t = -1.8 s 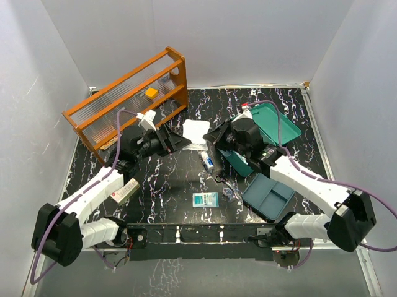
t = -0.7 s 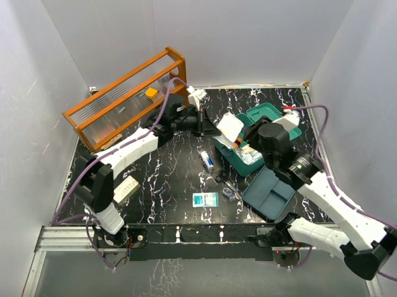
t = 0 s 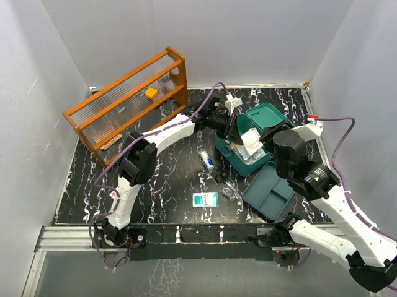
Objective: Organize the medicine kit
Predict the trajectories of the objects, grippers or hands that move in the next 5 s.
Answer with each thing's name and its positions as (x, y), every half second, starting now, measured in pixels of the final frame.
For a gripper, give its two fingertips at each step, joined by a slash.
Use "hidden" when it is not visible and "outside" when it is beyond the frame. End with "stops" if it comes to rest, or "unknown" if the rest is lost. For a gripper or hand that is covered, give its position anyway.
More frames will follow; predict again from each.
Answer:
white gauze packet: (250, 142) (253, 151) (252, 152) (251, 153) (251, 153) (251, 153) hidden hidden (251, 153) stops
robot's left gripper: (242, 144)/(243, 144) (246, 150)/(251, 151) (238, 143)/(246, 145) (207, 124)/(217, 126) (196, 139)/(205, 139) (196, 141)/(205, 141) (179, 149)/(189, 147) (154, 142)/(166, 137) (152, 145)/(165, 139) (152, 145)/(165, 140) (144, 147)/(158, 143)
robot's right gripper: (266, 128)/(274, 134) (264, 128)/(272, 134) (260, 129)/(268, 135) (247, 137)/(255, 141) (242, 147)/(252, 150) (241, 146)/(251, 148) (219, 132)/(230, 133) (196, 157)/(208, 155) (200, 161)/(210, 158) (200, 164)/(211, 160) (200, 167)/(210, 163)

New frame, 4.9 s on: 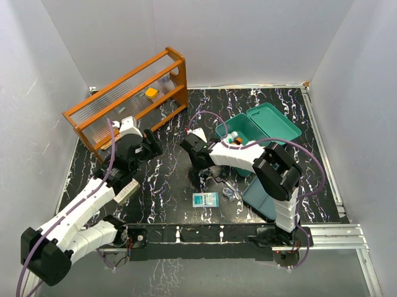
white and blue bandage roll: hidden hidden hidden hidden (236, 113) (240, 115) (240, 120) (237, 127) (236, 131) (240, 127) (241, 130)
robot's left gripper: (146, 146)/(160, 141) (136, 147)/(152, 145) (135, 148)/(152, 145) (134, 148)/(151, 145) (134, 150)/(151, 148) (136, 148)/(154, 144) (146, 147)/(163, 144) stops
robot's right gripper: (200, 167)/(210, 163) (200, 164)/(209, 161) (200, 163)/(210, 161) (197, 162)/(202, 160) (210, 123)/(216, 123) (241, 116)/(247, 117) (237, 130)/(242, 128) (231, 140)/(235, 138) (235, 135)/(239, 133) (238, 127)/(243, 126) (238, 131)/(243, 130)

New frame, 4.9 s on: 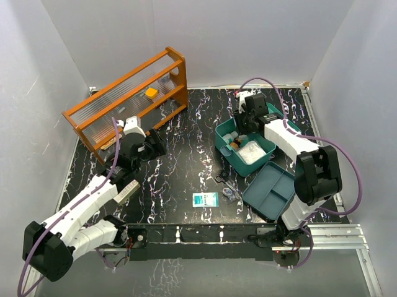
white gauze packet: (251, 153) (251, 153) (251, 153) (251, 153) (251, 153) (251, 153) (251, 153) (251, 153) (250, 151) (245, 147) (241, 142)
white and blue bandage roll: (240, 130) (245, 134) (245, 135) (246, 136) hidden hidden hidden (243, 136) (241, 135) (236, 131) (229, 127)
green medicine box with hinged lid: (256, 137) (256, 137) (256, 137) (256, 137) (256, 137) (256, 137) (256, 137) (256, 137) (254, 136) (248, 132) (241, 127)
robot's left gripper: (148, 147)/(165, 142) (144, 144)/(161, 139) (143, 145)/(160, 140) (144, 146)/(161, 142) (144, 148)/(160, 144) (143, 150)/(160, 145) (145, 149)/(162, 146) (149, 147)/(166, 147) (148, 148)/(166, 148) (149, 148)/(167, 148) (159, 151)/(175, 153)
robot's right gripper: (238, 130)/(243, 129) (242, 131)/(248, 128) (241, 131)/(248, 128) (243, 133)/(247, 131) (245, 140)/(247, 138) (243, 138)/(247, 136) (245, 120)/(254, 121) (260, 141)/(275, 147) (261, 151)/(269, 155) (256, 148)/(262, 150) (248, 138)/(260, 141)

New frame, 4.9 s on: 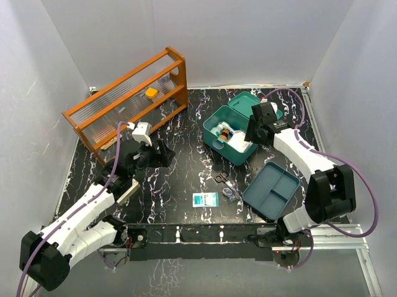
blue divided tray: (271, 191) (271, 191) (271, 191) (266, 184) (264, 182) stops
robot's left gripper: (158, 151)/(174, 152) (164, 151)/(179, 153) (165, 152)/(180, 153) (172, 157)/(186, 159) (175, 161)/(189, 163) (172, 157)/(187, 159) (170, 156)/(185, 157) stops
robot's right gripper: (249, 139)/(258, 141) (264, 145)/(279, 152) (271, 174)/(284, 185) (267, 172)/(272, 175) (262, 160)/(272, 165) (235, 182)/(242, 183) (223, 193)/(231, 192) (223, 190)/(231, 188) (222, 188)/(229, 187) (224, 187)/(227, 186) (226, 177)/(228, 177)

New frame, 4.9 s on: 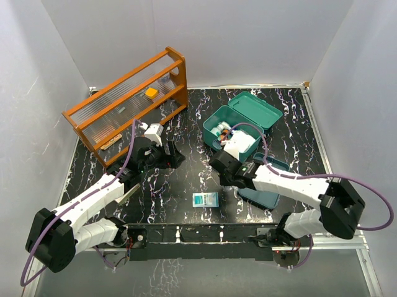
small tape roll in clear bag: hidden hidden (264, 186) (265, 191) hidden hidden hidden hidden (272, 196) stops
robot's left gripper: (169, 156)/(184, 157) (169, 156)/(184, 157) (168, 156)/(184, 157) (168, 156)/(184, 157) (168, 156)/(184, 157) (168, 155)/(184, 156) (168, 155)/(184, 156) (167, 157)/(183, 157) (153, 152)/(171, 150) (147, 154)/(165, 150) (146, 156)/(164, 152)
robot's right gripper: (224, 179)/(226, 178) (250, 172)/(252, 173) (266, 176)/(268, 177) (270, 186)/(272, 188) (266, 182)/(274, 188) (256, 189)/(265, 195) (253, 179)/(263, 186) (222, 186)/(236, 187) (202, 202)/(219, 191) stops

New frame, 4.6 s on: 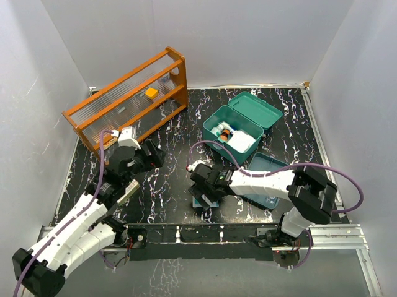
teal and white sachet: (205, 200) (201, 195) (197, 190) (196, 189) (195, 190) (194, 189) (194, 188) (215, 181) (255, 169) (271, 171) (274, 176)
robot's left gripper: (147, 155)/(165, 152) (146, 156)/(164, 152) (146, 156)/(164, 152) (144, 157)/(162, 152) (138, 159)/(155, 152) (138, 159)/(155, 152) (138, 159)/(155, 152) (139, 159)/(156, 153) (144, 152)/(162, 147) stops
robot's right gripper: (205, 204)/(220, 190) (202, 202)/(217, 189) (197, 189)/(207, 185) (190, 185)/(201, 181) (193, 189)/(202, 181) (194, 188)/(198, 184) (195, 185)/(197, 184) (218, 180)/(220, 180) (262, 167)/(263, 168) (280, 165)/(281, 166) (281, 173)/(283, 174)

